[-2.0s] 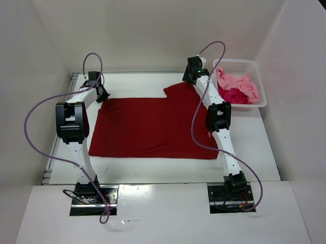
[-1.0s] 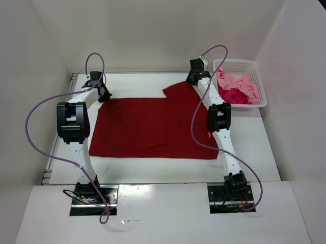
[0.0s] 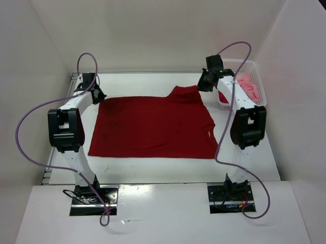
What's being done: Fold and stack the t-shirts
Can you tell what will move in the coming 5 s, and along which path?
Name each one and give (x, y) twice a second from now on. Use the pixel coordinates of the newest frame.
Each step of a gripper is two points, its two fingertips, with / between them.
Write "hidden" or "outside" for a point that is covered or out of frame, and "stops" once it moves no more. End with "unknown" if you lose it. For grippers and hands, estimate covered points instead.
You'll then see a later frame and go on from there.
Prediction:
dark red t-shirt: (156, 125) (154, 132) (153, 135) stops
robot's left gripper: (102, 99)/(102, 99) (96, 103)/(96, 103) (94, 111)/(94, 111) (92, 122)/(93, 120) (110, 117)/(112, 116) (113, 122)/(115, 120) (113, 121)/(115, 120) (112, 117)/(115, 116) (124, 113)/(127, 112) (124, 120)/(126, 118) (110, 122)/(112, 120)
robot's right gripper: (199, 89)/(199, 89) (206, 111)/(206, 111) (210, 132)/(210, 132) (211, 138)/(213, 139) (181, 126)/(185, 127) (176, 128)/(181, 129) (177, 135)/(177, 135) (166, 149)/(170, 149) (173, 141)/(173, 141) (178, 129)/(180, 130) (203, 118)/(206, 120)

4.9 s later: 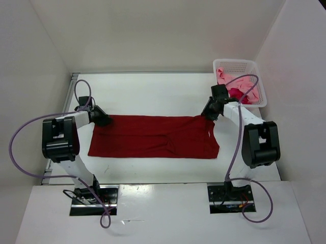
dark red t-shirt: (153, 137) (153, 137) (153, 137) (152, 136) (147, 131) (139, 118) (139, 118) (139, 118) (142, 121) (151, 127) (159, 132)
robot's left gripper: (111, 122)/(113, 120) (106, 122)/(108, 120) (100, 120)/(101, 118) (121, 120)/(123, 118) (109, 126)/(111, 124) (120, 117)/(123, 115) (125, 116)/(125, 116) (118, 115)/(118, 115) (115, 119)/(115, 119) (128, 114)/(136, 111) (142, 108)/(151, 105)
robot's right gripper: (202, 116)/(205, 118) (208, 121)/(208, 121) (205, 117)/(211, 120) (193, 125)/(193, 125) (187, 128)/(187, 128) (165, 89)/(165, 89) (160, 94)/(166, 96) (137, 142)/(144, 144) (134, 139)/(134, 139) (167, 146)/(167, 146) (180, 146)/(185, 147)

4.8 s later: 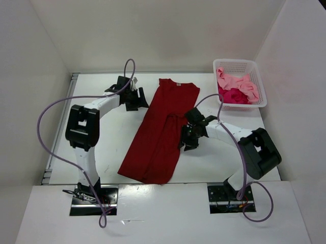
dark red t-shirt: (159, 132) (159, 132) (158, 129) (152, 122) (152, 122) (154, 121) (156, 121) (156, 121) (156, 121) (156, 120) (156, 115)
robot's left gripper: (138, 109)/(148, 107) (154, 94)/(161, 92) (156, 87)/(156, 87) (132, 93)/(139, 88) (121, 125)/(130, 120) (125, 139)/(129, 137) (127, 164)/(136, 160) (128, 168)/(134, 165) (131, 169)/(134, 167) (133, 167)/(133, 167) (133, 133)/(133, 133)
robot's right gripper: (178, 148)/(184, 150) (179, 146)/(184, 147) (180, 145)/(185, 146) (177, 144)/(184, 146) (171, 157)/(176, 158) (180, 151)/(182, 152) (178, 160)/(185, 162) (180, 164)/(185, 166) (179, 163)/(182, 165) (181, 165)/(181, 165) (181, 140)/(181, 140)

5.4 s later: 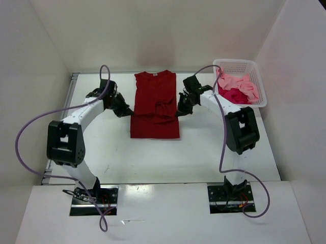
dark red t-shirt: (155, 106) (156, 103) (156, 103) (156, 103) (156, 106) (155, 114) stops
robot's left gripper: (134, 114)/(134, 114) (135, 110)/(135, 110) (127, 103)/(133, 97) (142, 121)/(144, 119) (138, 137)/(140, 136) (134, 135)/(137, 133) (144, 144)/(146, 143) (138, 144)/(142, 142) (126, 149)/(130, 146) (128, 150)/(132, 148) (131, 148)/(131, 148)
robot's right gripper: (176, 116)/(176, 116) (179, 110)/(179, 110) (177, 104)/(181, 106) (172, 125)/(172, 125) (177, 140)/(177, 140) (170, 130)/(170, 130) (156, 129)/(156, 129) (155, 112)/(155, 112) (176, 140)/(183, 142) (177, 147)/(182, 150) (179, 149)/(179, 149)

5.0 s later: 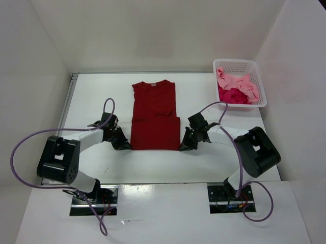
dark red t-shirt: (155, 116) (155, 122) (154, 116) (154, 108) (154, 103) (153, 102) (149, 103) (147, 102) (143, 99) (114, 96) (94, 95)
robot's left gripper: (131, 148)/(131, 148) (130, 151)/(130, 151) (129, 123)/(129, 123) (130, 96)/(130, 96) (128, 85)/(131, 82) (144, 106)/(149, 103) (126, 109)/(135, 102) (128, 103)/(134, 99) (130, 93)/(130, 93) (75, 100)/(81, 89) (74, 109)/(80, 95)
robot's right gripper: (179, 149)/(179, 149) (180, 153)/(180, 153) (182, 126)/(182, 126) (177, 90)/(177, 90) (172, 86)/(177, 89) (167, 100)/(167, 100) (175, 112)/(176, 112) (178, 117)/(180, 118) (178, 121)/(180, 121) (177, 121)/(179, 122) (175, 120)/(181, 122)

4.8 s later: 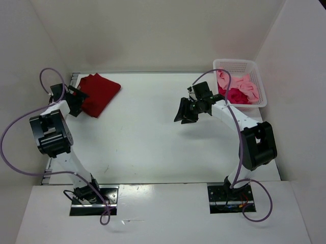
dark red t-shirt: (95, 95) (94, 95) (94, 95) (93, 95) (90, 95) (87, 94) stops
light pink t-shirt: (238, 85) (238, 85) (238, 85) (238, 85) (238, 85) (238, 85) (238, 85) (238, 85) (238, 78) (234, 62) (161, 93)
robot's left gripper: (81, 109)/(87, 97) (70, 98)/(72, 95) (112, 108)/(112, 108) (113, 100)/(114, 100) (103, 99)/(111, 91) (135, 109)/(145, 104) (144, 126)/(154, 122) (143, 128)/(153, 124) (143, 128)/(153, 123) (143, 111)/(153, 107) (125, 112)/(133, 104)
robot's right gripper: (175, 121)/(181, 122) (177, 118)/(179, 118) (180, 117)/(180, 117) (191, 109)/(191, 109) (218, 90)/(219, 90) (230, 90)/(237, 95) (233, 82)/(240, 87) (224, 83)/(228, 86) (225, 83)/(225, 83) (232, 35)/(232, 35) (184, 15)/(184, 15)

